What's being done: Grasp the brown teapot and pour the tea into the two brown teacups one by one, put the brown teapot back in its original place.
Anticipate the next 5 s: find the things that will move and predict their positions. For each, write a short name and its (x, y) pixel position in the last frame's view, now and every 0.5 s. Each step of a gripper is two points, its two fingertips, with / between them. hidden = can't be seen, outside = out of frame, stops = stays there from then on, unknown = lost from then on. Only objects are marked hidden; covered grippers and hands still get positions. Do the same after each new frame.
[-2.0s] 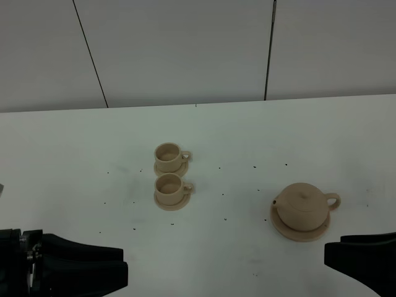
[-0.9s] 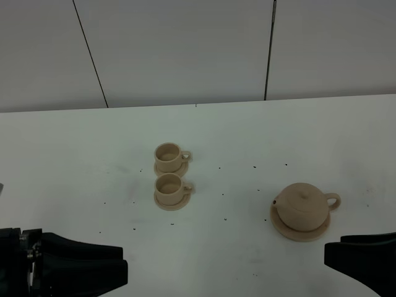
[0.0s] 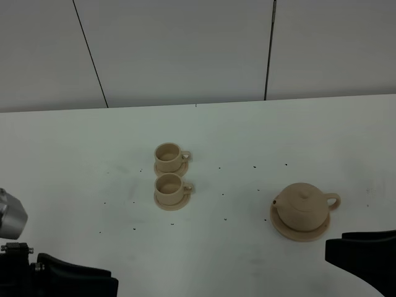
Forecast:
left gripper: (117, 291)/(111, 280) (84, 296)/(78, 296) outside outside outside outside outside outside outside outside outside
right gripper: (326, 250)/(342, 242) (327, 246)/(344, 238) (328, 244)/(345, 236) (330, 236)/(348, 229) (331, 235)/(349, 229) (333, 230)/(351, 224) (339, 220)/(356, 215) (351, 198)/(365, 197) (363, 177)/(374, 178) outside outside

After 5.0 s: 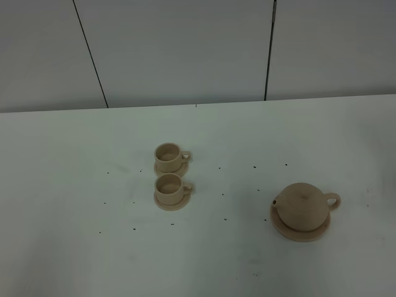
right gripper: outside (330, 79)/(338, 88) (302, 137)/(305, 135) (361, 170)/(333, 168) (356, 194)/(327, 188) (353, 199)/(331, 195) (350, 201)/(331, 198) (348, 206)/(333, 204) (346, 208)/(333, 206) stops

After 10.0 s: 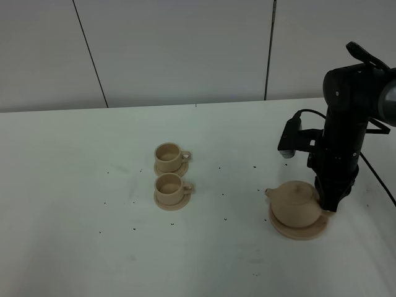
right gripper: (330, 210)/(327, 205) (326, 212)/(329, 206) (325, 214)/(329, 206) (323, 215)/(326, 207) (321, 216)/(321, 207) (320, 221)/(316, 211) (319, 224)/(313, 212) (318, 226)/(310, 212) (319, 225)/(309, 214) (320, 224)/(308, 216) (321, 224)/(308, 217)

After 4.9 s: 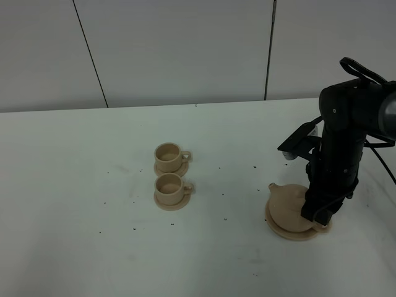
brown teapot: (295, 208) (295, 208) (295, 208) (294, 208) (292, 207) (291, 206) (290, 205) (290, 204) (290, 202) (290, 201) (288, 196)
right gripper: (321, 223)/(308, 217) (321, 225)/(308, 219) (321, 226)/(308, 220) (321, 226)/(308, 221) (320, 225)/(306, 221) (319, 223)/(305, 222) (318, 221)/(304, 221) (318, 218)/(304, 218) (318, 214)/(304, 215) (318, 212)/(304, 214) (317, 208)/(303, 211)

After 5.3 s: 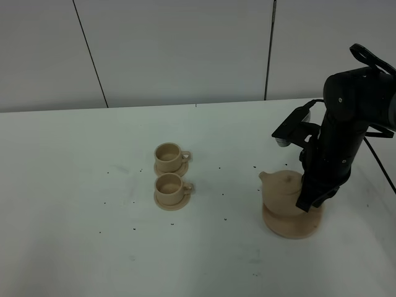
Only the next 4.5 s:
brown teapot: (287, 194) (280, 181) (274, 167) (263, 153) (239, 143) (222, 138) (210, 134) (200, 131) (198, 129) (195, 126)
right gripper: (316, 205)/(303, 209) (310, 194)/(297, 198) (304, 182)/(294, 186) (292, 168)/(283, 173) (265, 155)/(257, 160) (249, 153)/(242, 159) (239, 152)/(235, 159) (231, 151)/(230, 158) (230, 148)/(231, 155) (230, 145)/(231, 152)

